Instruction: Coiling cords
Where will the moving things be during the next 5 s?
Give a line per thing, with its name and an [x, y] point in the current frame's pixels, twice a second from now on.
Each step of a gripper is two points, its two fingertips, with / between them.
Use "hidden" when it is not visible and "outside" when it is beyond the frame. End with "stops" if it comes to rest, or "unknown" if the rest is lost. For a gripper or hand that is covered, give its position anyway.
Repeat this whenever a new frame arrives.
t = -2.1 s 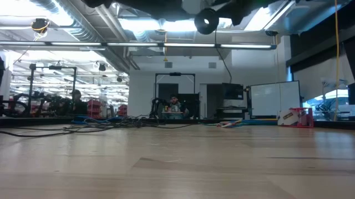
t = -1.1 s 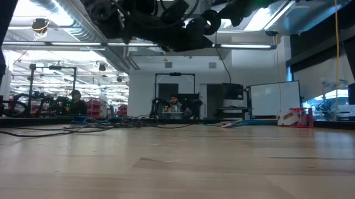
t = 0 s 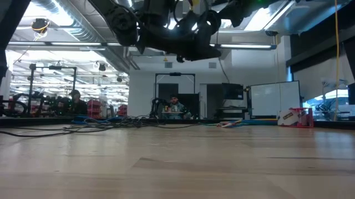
black cord spool: [209, 22] [202, 15] [199, 12] [199, 8] [200, 4] [202, 6] [222, 33] [226, 51] [223, 61] [221, 55] [217, 47]
robot's left gripper: [219, 55]/[219, 55] [219, 54]/[219, 54] [217, 56]/[217, 56] [216, 49]/[217, 49] [213, 49]/[214, 49] [195, 69]/[196, 69] [189, 74]/[189, 74] [183, 44]/[183, 44] [193, 60]/[194, 60] [206, 66]/[213, 66] [226, 85]/[231, 85]
robot's right gripper: [215, 17]/[215, 17] [210, 9]/[210, 9] [205, 7]/[205, 7] [207, 2]/[207, 2] outside outside [227, 26]/[227, 25] [228, 44]/[228, 44] [226, 52]/[226, 52] [225, 48]/[225, 48] [220, 34]/[220, 34]

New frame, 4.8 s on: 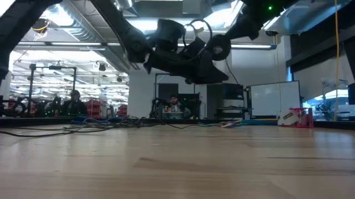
black cord spool: [218, 48] [216, 45] [215, 43] [214, 41] [210, 36] [207, 21] [205, 7] [218, 2] [227, 3] stops
black cord: [146, 122] [146, 122] [146, 122] [146, 122] [146, 122] [147, 121] [147, 121] [147, 121] [154, 120] stops
robot's left gripper: [221, 82]/[227, 80] [227, 93]/[231, 93] [234, 79]/[239, 78] [237, 76]/[238, 76] [241, 66]/[241, 66] [244, 50]/[245, 50] [228, 67]/[229, 67] [227, 83]/[227, 83] [224, 81]/[224, 80] [240, 56]/[244, 53] [252, 57]/[256, 55]
robot's right gripper: [222, 39]/[222, 39] [221, 37]/[221, 37] [219, 34]/[219, 34] [219, 34]/[219, 33] [215, 28]/[215, 28] [212, 21]/[212, 21] [212, 1]/[212, 1] outside outside stops

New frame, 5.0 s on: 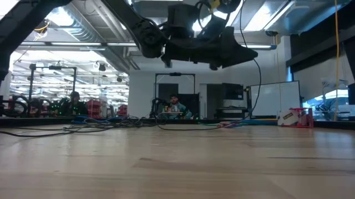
black cord spool: [227, 3] [226, 2] [216, 3] [221, 7] [226, 11] [229, 15] [229, 17] [224, 40] [214, 49] stops
black cord: [154, 120] [154, 120] [154, 120] [155, 120] [155, 121] [157, 121] [161, 121] stops
robot's left gripper: [252, 57]/[256, 55] [251, 59]/[251, 59] [252, 46]/[252, 46] [244, 49]/[244, 49] [236, 75]/[236, 75] [228, 78]/[228, 79] [211, 67]/[213, 68] [204, 40]/[206, 40] [206, 43]/[208, 43] [201, 41]/[203, 42] [204, 41]/[205, 42]
robot's right gripper: outside outside outside outside outside [233, 4]/[233, 4] [234, 10]/[234, 10] [225, 37]/[225, 37] [216, 39]/[216, 39] [219, 46]/[219, 46] [212, 34]/[212, 33]

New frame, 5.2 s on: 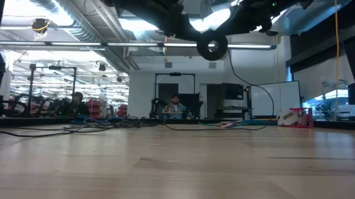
black cord spool: [212, 46] [212, 47] [212, 47] [211, 48] [211, 47] [212, 39] [212, 39] [211, 40] [215, 36] [218, 27] [221, 18]
robot's left gripper: [205, 41]/[205, 41] [203, 44]/[203, 44] [204, 42]/[204, 42] [204, 42]/[204, 42] [202, 44]/[202, 44] [204, 35]/[204, 35] [204, 36]/[204, 36] [203, 36]/[203, 36] [208, 30]/[208, 30] [214, 13]/[214, 13] [215, 8]/[215, 8]
robot's right gripper: [213, 34]/[213, 34] [215, 38]/[215, 38] [214, 39]/[214, 39] [212, 37]/[212, 37] [232, 22]/[229, 23] [237, 65]/[239, 62] [229, 64]/[230, 62] [231, 57]/[231, 56] [234, 63]/[234, 63] [221, 58]/[221, 58] [230, 45]/[231, 45]

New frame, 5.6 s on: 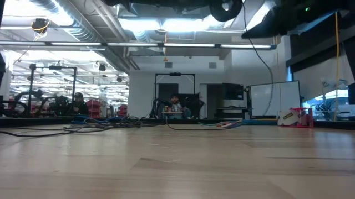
black cord spool: [225, 7] [227, 6] [223, 6] [219, 1] [221, 1] [220, 1] [219, 1] [217, 1] stops
robot's left gripper: outside [218, 2]/[218, 2] outside outside outside outside outside outside outside [193, 11]/[197, 9] [222, 38]/[228, 37]
robot's right gripper: [241, 37]/[241, 37] [240, 25]/[239, 26] [242, 31]/[242, 31] [226, 33]/[226, 33] [232, 42]/[231, 42] outside/[236, 5] outside outside outside outside outside

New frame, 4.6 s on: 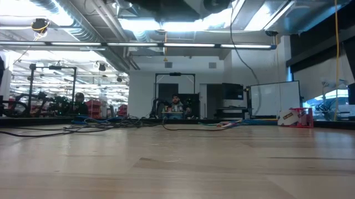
black cord spool: [216, 3] [216, 2] [215, 2] [214, 2] [220, 3] [223, 6] [216, 15] [209, 19] [200, 11] [192, 9] [189, 8]
black cord: [162, 119] [162, 119] [161, 119] [161, 119] [159, 119] [157, 119] [156, 119] [155, 119] stops
robot's left gripper: [195, 20]/[199, 18] [226, 38]/[232, 37] [230, 34]/[235, 33] [232, 21]/[232, 21] [222, 38]/[223, 38] [206, 37]/[206, 37] [207, 18]/[207, 18] [215, 4]/[215, 4] [216, 9]/[217, 8] [219, 11]/[222, 10] outside
robot's right gripper: outside outside outside outside outside [235, 7]/[235, 7] [233, 28]/[233, 28] [217, 17]/[217, 17] [212, 8]/[212, 8] stops

